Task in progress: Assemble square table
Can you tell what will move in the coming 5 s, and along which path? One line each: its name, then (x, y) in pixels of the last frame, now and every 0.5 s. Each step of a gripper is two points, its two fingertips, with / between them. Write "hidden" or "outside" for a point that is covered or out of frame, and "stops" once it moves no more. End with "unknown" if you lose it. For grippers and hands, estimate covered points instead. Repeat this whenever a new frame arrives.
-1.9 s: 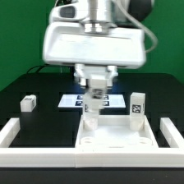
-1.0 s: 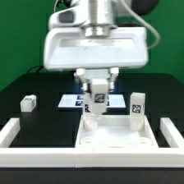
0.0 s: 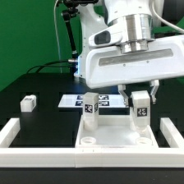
white table leg: (141, 111) (141, 111) (148, 108) (149, 112) (146, 121) (147, 125) (148, 126) (148, 126) (148, 126) (148, 126) (146, 126)
gripper: (133, 106)/(148, 104) (133, 106)/(148, 104) (142, 103)/(157, 102) (142, 104)/(157, 103) (138, 114)/(153, 114) (139, 119)/(154, 119) (134, 119)/(160, 118) (130, 119)/(163, 118) (128, 115)/(162, 114) (125, 117)/(159, 115) (118, 119)/(151, 116)

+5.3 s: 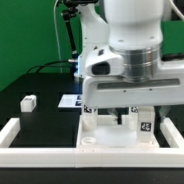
white table leg: (145, 126) (143, 125) (143, 126) (149, 126) (152, 126) (152, 126) (152, 126) (154, 126) (155, 126) (158, 127) (159, 127)
white square tabletop with legs: (115, 131) (115, 131) (115, 131) (120, 132) (122, 132) (122, 132) (122, 132) (123, 132) (125, 132) (128, 132) (128, 132)
gripper: (121, 123)/(155, 121) (134, 123)/(150, 123) (136, 122)/(150, 125) (143, 122)/(152, 128) (151, 122)/(155, 129) (144, 117)/(167, 128) (136, 120)/(170, 123) (144, 120)/(161, 122) (145, 121)/(156, 125) (151, 119)/(151, 125) (154, 116)/(163, 125)

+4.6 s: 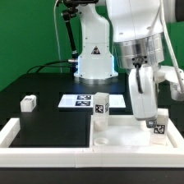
white table leg: (159, 127) (159, 127) (159, 127) (161, 127) (160, 127) (164, 128) stops
white square tabletop with legs: (128, 132) (129, 132) (129, 132) (129, 132) (129, 132) (132, 132) stops
gripper: (152, 119)/(152, 125) (154, 115)/(168, 126) (147, 117)/(175, 125) (152, 121)/(174, 124) (157, 121)/(169, 125) (164, 121)/(168, 127) (167, 121)/(169, 129) (156, 122)/(181, 130) (146, 123)/(180, 125) (155, 123)/(170, 125) (156, 121)/(164, 126)

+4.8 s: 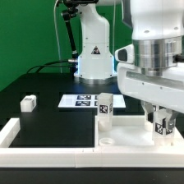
gripper: (155, 122)/(167, 126) (160, 120)/(162, 126) (159, 117)/(163, 127) (152, 118)/(175, 128) (147, 123)/(181, 127) (155, 124)/(174, 127) (157, 123)/(168, 128) (162, 121)/(162, 127) (162, 121)/(160, 127) (162, 119)/(160, 129) (153, 98)/(153, 107)

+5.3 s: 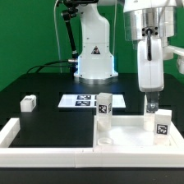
gripper: (154, 99)/(154, 108) (132, 98)/(136, 105) (97, 85)/(112, 87) (87, 85)/(113, 86) (46, 87)/(74, 87) (28, 90)/(56, 90) (31, 95)/(58, 93) (24, 98)/(48, 95) (19, 98)/(42, 95) (13, 100)/(36, 97) (13, 100)/(35, 98)

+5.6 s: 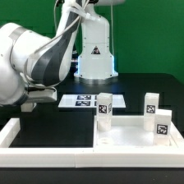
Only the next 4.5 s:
white table leg: (28, 103) (28, 103) (31, 97) (34, 88) (35, 85) (33, 83) (40, 83) (56, 82) (77, 92) (97, 97)
gripper: (15, 103)/(36, 101) (21, 102)/(31, 102) (21, 102)/(30, 102) (28, 84)/(39, 83) (28, 88)/(39, 87) (25, 81)/(37, 80) (40, 81)/(53, 81) (52, 78)/(66, 78) (69, 87)/(83, 88) (88, 93)/(103, 93)

